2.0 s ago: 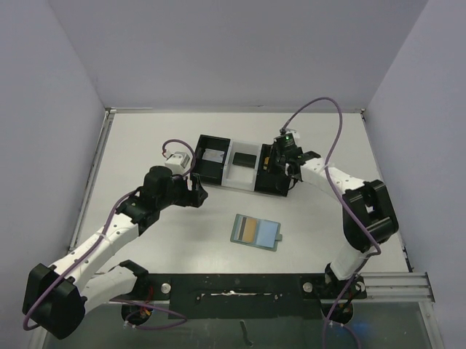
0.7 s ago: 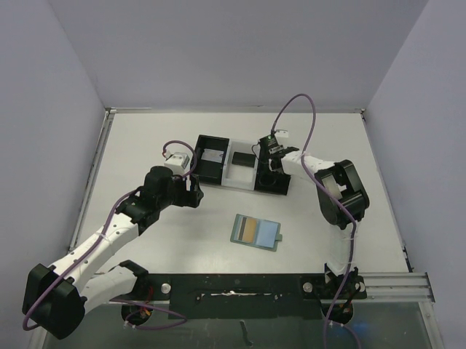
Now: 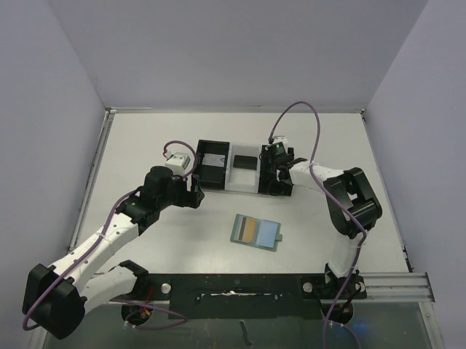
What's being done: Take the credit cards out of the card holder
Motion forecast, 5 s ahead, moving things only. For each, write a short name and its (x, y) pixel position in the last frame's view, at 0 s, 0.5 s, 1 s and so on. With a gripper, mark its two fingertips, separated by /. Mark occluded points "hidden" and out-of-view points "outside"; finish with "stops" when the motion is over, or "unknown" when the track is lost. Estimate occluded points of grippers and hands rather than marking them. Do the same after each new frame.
robot's left gripper: (186, 191)/(204, 194) (194, 191)/(210, 193) (209, 198)/(221, 198) (224, 213)/(232, 213) (228, 216)/(234, 216) (240, 222)/(243, 223) (240, 229)/(241, 229) (241, 229)/(241, 229) stops
robot's right gripper: (268, 176)/(277, 176) (273, 176)/(283, 176) (272, 164)/(285, 166) (253, 213)/(260, 217) (247, 218)/(252, 220) (251, 224)/(254, 226) (251, 225)/(253, 227) (252, 228)/(252, 228) (256, 226)/(257, 226) (252, 227)/(255, 230) (251, 226)/(254, 229)

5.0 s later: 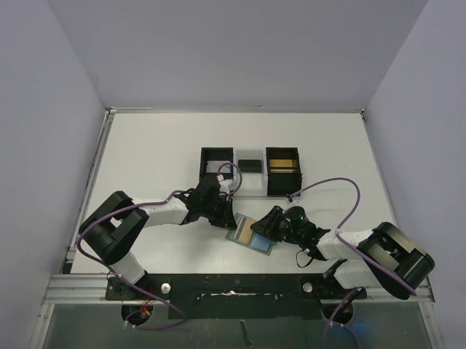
gold card with black stripe: (245, 230) (245, 230) (249, 231) (251, 233) (254, 233) (258, 233) (255, 232) (254, 231) (253, 229) (253, 227) (257, 227)
robot's right gripper: (251, 227)/(254, 229) (252, 227)/(252, 227) (256, 227)/(256, 227) (258, 229)/(259, 230) (258, 229)/(258, 229) (265, 229)/(265, 229) (262, 228)/(262, 228) (261, 227)/(261, 227) (256, 226)/(258, 229) (256, 225)/(256, 226) (262, 223)/(263, 225)

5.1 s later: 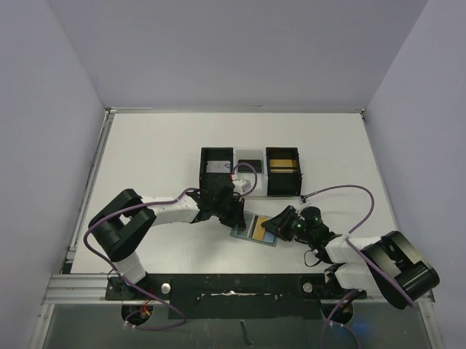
gold card with black stripe: (258, 228) (257, 228) (257, 227) (257, 227) (263, 223) (267, 216) (281, 195) (296, 181) (295, 177) hidden (293, 167)
robot's left gripper: (246, 227)/(246, 227) (249, 230)/(249, 230) (250, 231)/(250, 231) (250, 231)/(250, 231) (248, 229)/(248, 229) (244, 221)/(244, 221) (213, 192)/(228, 197) (193, 185)/(210, 188) (188, 187)/(206, 189) (185, 186)/(203, 188) (182, 185)/(200, 186)
robot's right gripper: (262, 224)/(263, 226) (260, 223)/(261, 225) (257, 224)/(257, 225) (257, 226)/(257, 227) (262, 223)/(262, 223) (266, 217)/(266, 217) (282, 194)/(282, 194) (298, 178)/(298, 178) (293, 170)/(293, 170) (285, 170)/(285, 170) (295, 155)/(295, 155)

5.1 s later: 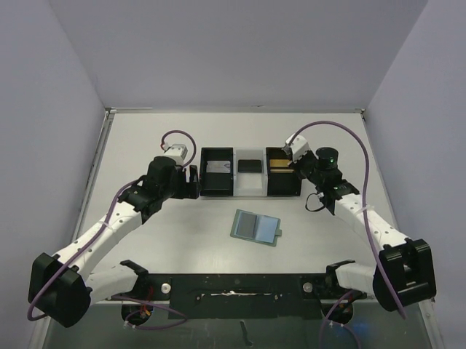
gold card with black stripe: (293, 167) (281, 165) (280, 166) (280, 167) hidden hidden hidden hidden hidden (281, 168) (281, 168)
robot's right gripper: (291, 158)/(291, 158) (283, 167)/(283, 167) (283, 165)/(283, 165) (279, 162)/(279, 162) (278, 168)/(279, 165) (278, 170)/(281, 164) (278, 172)/(282, 164) (279, 172)/(284, 163) (279, 165)/(286, 157) (281, 150)/(299, 147) (290, 154)/(312, 160)

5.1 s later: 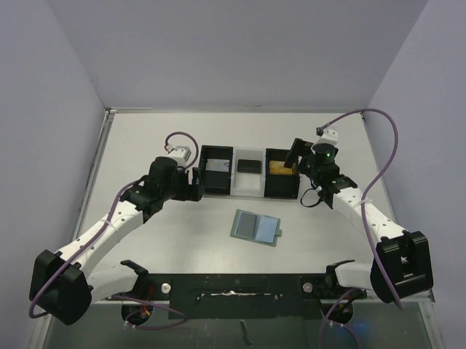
robot's left gripper: (186, 188)/(204, 190) (187, 191)/(204, 192) (185, 191)/(203, 193) (186, 191)/(203, 193) (186, 192)/(203, 193) (196, 193)/(212, 194) (224, 216)/(232, 217) (239, 224)/(243, 224) (241, 225)/(244, 224) (235, 221)/(240, 221) (211, 207)/(219, 205)
robot's right gripper: (287, 155)/(309, 162) (259, 193)/(278, 199) (238, 208)/(257, 213) (238, 215)/(256, 219) (241, 218)/(253, 221) (241, 217)/(253, 220) (240, 214)/(250, 218) (240, 214)/(249, 218) (240, 214)/(249, 218) (243, 218)/(247, 220) (228, 211)/(242, 214)

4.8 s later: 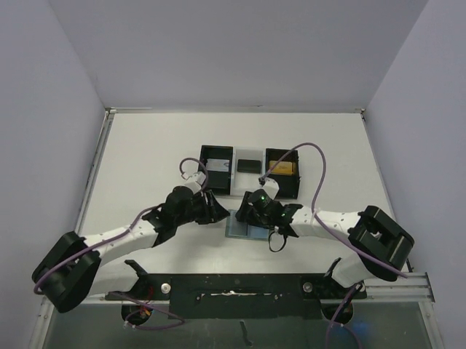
robot's left gripper: (222, 214)/(229, 213) (200, 205)/(209, 203) (202, 207)/(211, 205) (206, 211)/(215, 210) (220, 218)/(227, 218) (232, 226)/(236, 226) (236, 228)/(240, 228) (249, 221)/(252, 221) (252, 220)/(256, 220) (244, 222)/(249, 221) (246, 225)/(248, 225)
robot's right gripper: (236, 215)/(247, 219) (229, 217)/(246, 219) (232, 219)/(248, 221) (234, 218)/(247, 220) (233, 216)/(245, 219) (232, 215)/(244, 218) (232, 214)/(245, 218) (249, 195)/(269, 202) (265, 209)/(275, 214) (256, 215)/(260, 217) (255, 217)/(259, 219)

